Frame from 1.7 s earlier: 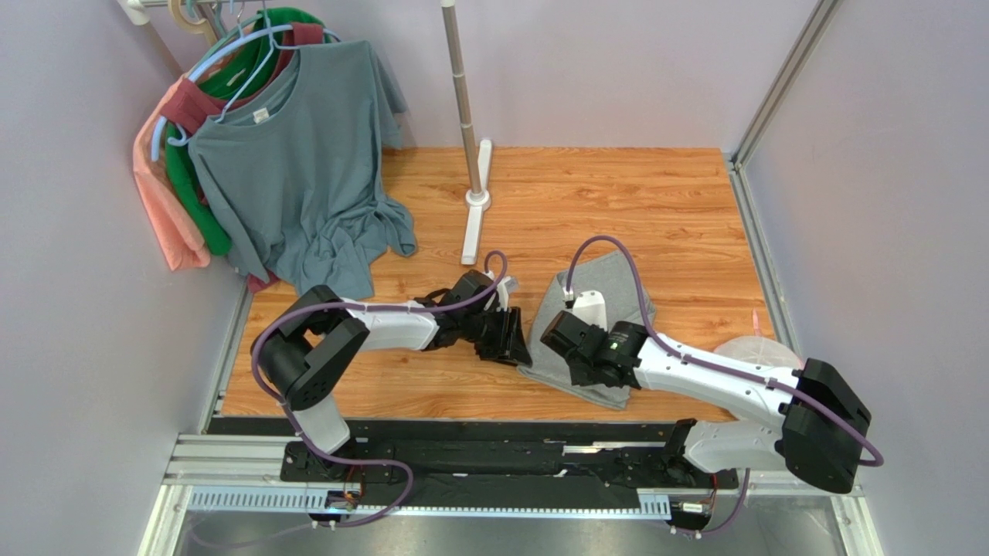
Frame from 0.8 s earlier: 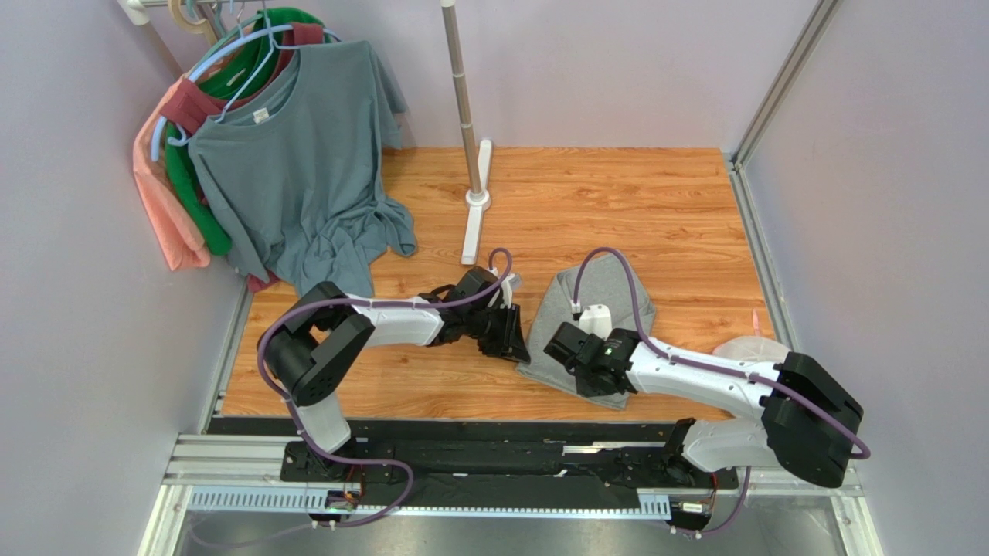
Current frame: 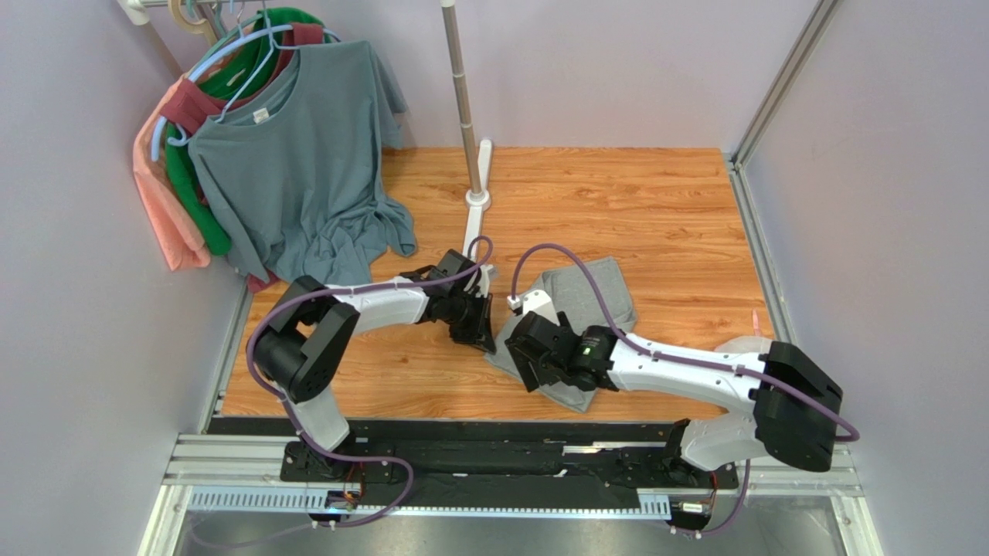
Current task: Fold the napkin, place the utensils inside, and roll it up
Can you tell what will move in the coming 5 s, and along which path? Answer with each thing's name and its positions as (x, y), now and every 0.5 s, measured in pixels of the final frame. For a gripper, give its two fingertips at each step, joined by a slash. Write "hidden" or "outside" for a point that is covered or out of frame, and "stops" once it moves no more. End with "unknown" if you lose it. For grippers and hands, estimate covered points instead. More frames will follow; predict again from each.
robot's left gripper: (494, 350)/(494, 350) (482, 343)/(482, 343) (483, 337)/(483, 337) (482, 338)/(482, 338) (483, 337)/(483, 337) (456, 321)/(479, 319) (441, 316)/(464, 315) (454, 305)/(475, 309) (472, 306)/(491, 311) (477, 330)/(493, 330) (484, 344)/(486, 344)
robot's right gripper: (529, 372)/(558, 356) (507, 380)/(532, 359) (513, 389)/(532, 370) (515, 387)/(528, 372) (518, 379)/(521, 377) (522, 382)/(522, 382) (526, 383)/(526, 383) (521, 375)/(521, 375) stops

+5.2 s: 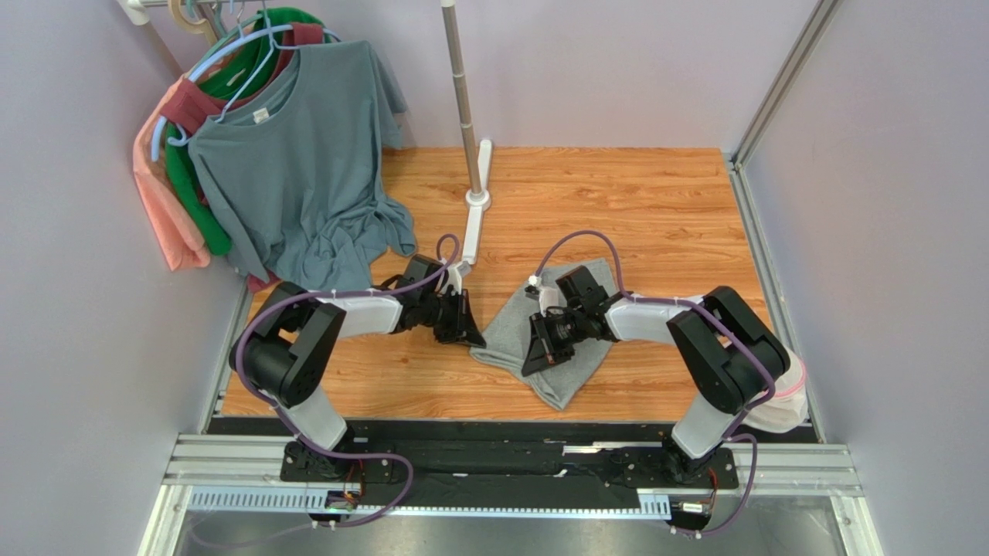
grey cloth napkin: (553, 334) (539, 317) (541, 314) (541, 314) (541, 314) (541, 316) (540, 319) (538, 321) (545, 317) stops
robot's left gripper: (485, 345)/(485, 345) (483, 345)/(483, 345) (480, 339)/(480, 339) (478, 341)/(478, 341) (477, 341)/(477, 341) (476, 341)/(480, 340) (446, 323)/(471, 318) (463, 307)/(485, 314) (479, 318)/(497, 328) (482, 330)/(499, 339) (485, 333)/(499, 343)
robot's right gripper: (524, 371)/(524, 371) (513, 348)/(531, 336) (503, 373)/(522, 347) (502, 378)/(517, 352) (508, 371)/(515, 359) (511, 366)/(511, 366) (518, 369)/(518, 369) (512, 362)/(512, 362) (515, 356)/(515, 356) (515, 346)/(515, 346) (516, 344)/(516, 344)

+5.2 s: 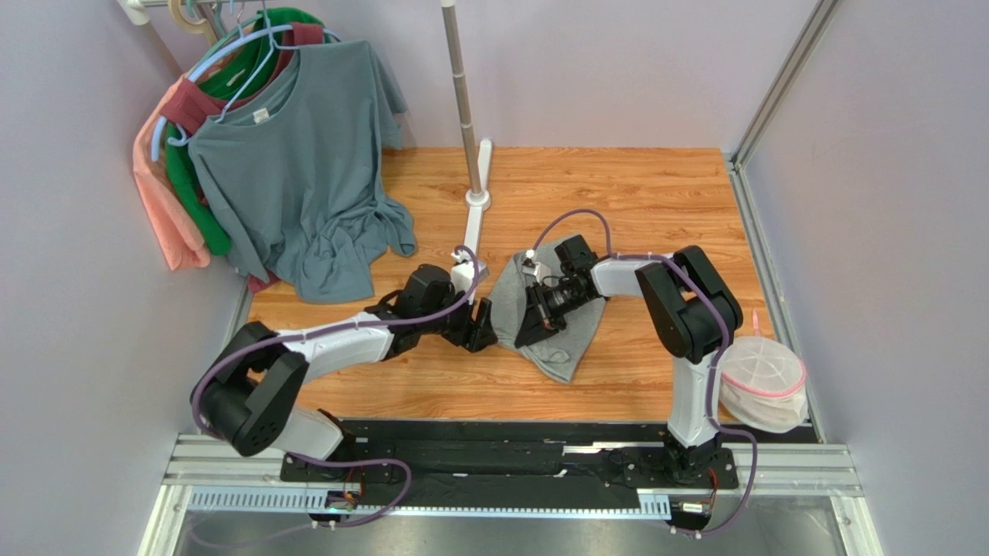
robot's left gripper: (477, 326)/(497, 338) (464, 331)/(488, 338) (474, 350)/(497, 352) (484, 345)/(505, 345) (491, 336)/(512, 336) (497, 329)/(516, 328) (500, 327)/(518, 325) (498, 321)/(517, 318) (495, 319)/(514, 315) stops
robot's right gripper: (517, 343)/(517, 343) (517, 342)/(517, 342) (517, 342)/(517, 342) (518, 342)/(518, 342) (518, 343)/(518, 343) (518, 343)/(518, 343) (518, 344)/(518, 344) (518, 344)/(518, 344) (518, 344)/(518, 344) (516, 340)/(522, 342) (536, 312)/(552, 309)

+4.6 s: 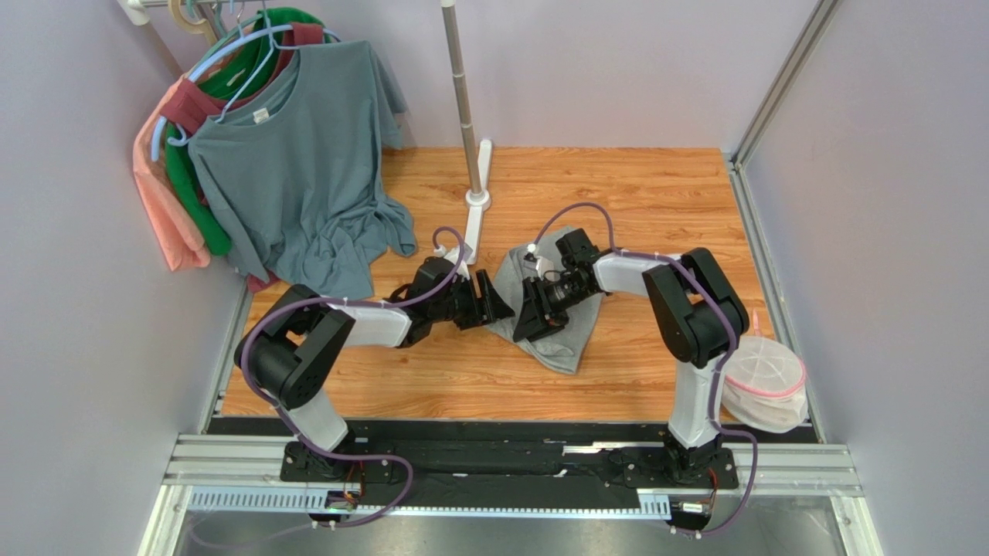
robot's right gripper: (515, 337)/(524, 339) (539, 313)/(556, 310) (525, 353)/(543, 336) (529, 356)/(544, 339) (528, 356)/(545, 335) (538, 356)/(548, 344) (541, 360)/(541, 359) (522, 365)/(522, 365) (519, 361)/(519, 361) (520, 352)/(526, 351) (489, 350)/(505, 335)

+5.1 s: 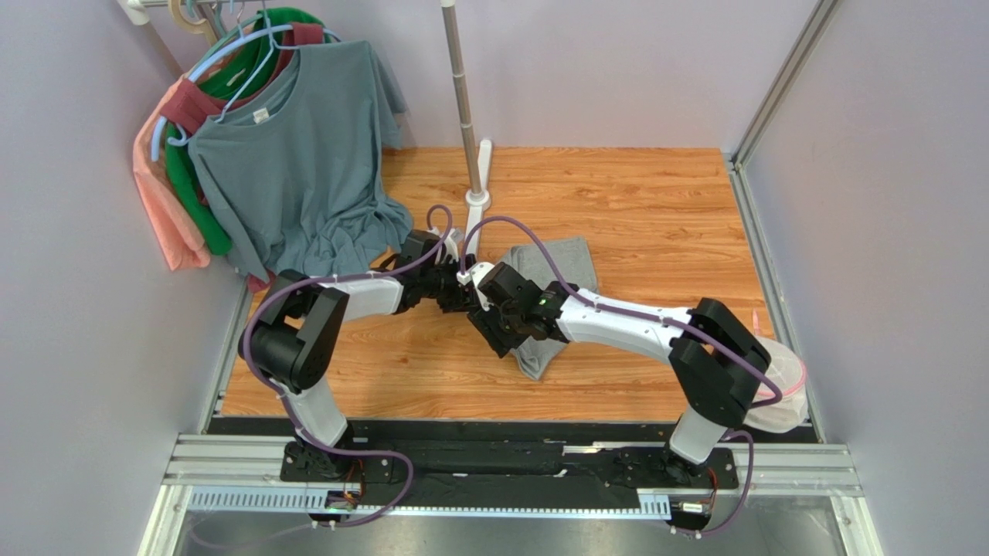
grey cloth napkin: (538, 300) (538, 300) (536, 295) (532, 295) (528, 296) (525, 298) (525, 299) (525, 300) (523, 307) (521, 314) (521, 315)
robot's left gripper: (477, 307)/(495, 303) (477, 307)/(495, 303) (477, 307)/(495, 302) (446, 308)/(471, 305) (435, 308)/(460, 307) (450, 299)/(468, 298) (450, 301)/(472, 301) (445, 305)/(466, 306) (442, 312)/(464, 313) (440, 321)/(460, 322) (454, 320)/(459, 320)
robot's right gripper: (494, 345)/(510, 330) (504, 332)/(513, 325) (509, 328)/(510, 327) (505, 327)/(505, 327) (500, 334)/(500, 334) (500, 335)/(500, 335) (500, 336)/(500, 336) (500, 337)/(500, 337) (497, 344)/(497, 344) stops

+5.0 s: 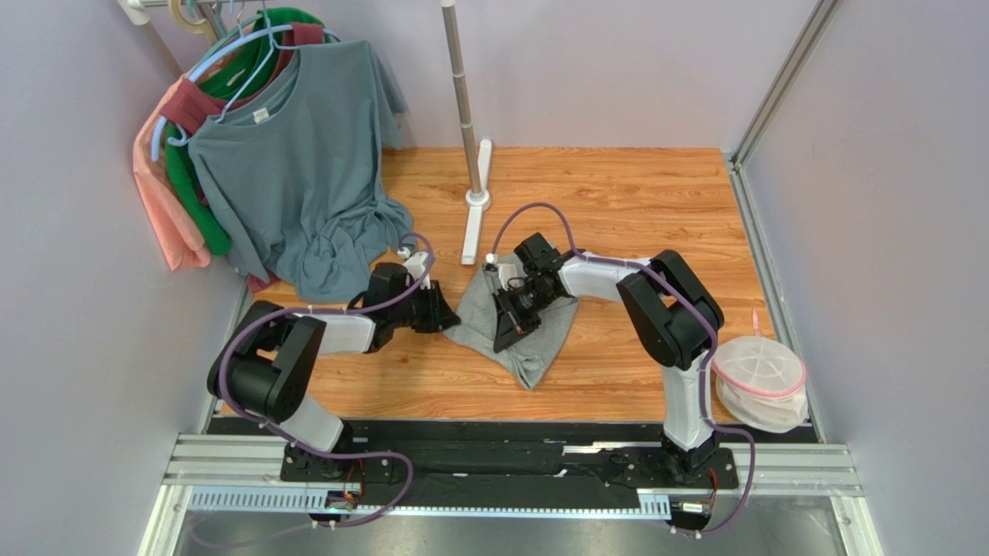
robot's right gripper: (497, 350)/(497, 350) (498, 343)/(512, 334) (488, 347)/(500, 330) (488, 352)/(499, 334) (485, 356)/(495, 338) (515, 377)/(533, 356) (525, 392)/(543, 371) (527, 382)/(536, 371) (528, 375)/(528, 375) (523, 385)/(523, 385) (525, 385)/(537, 383)

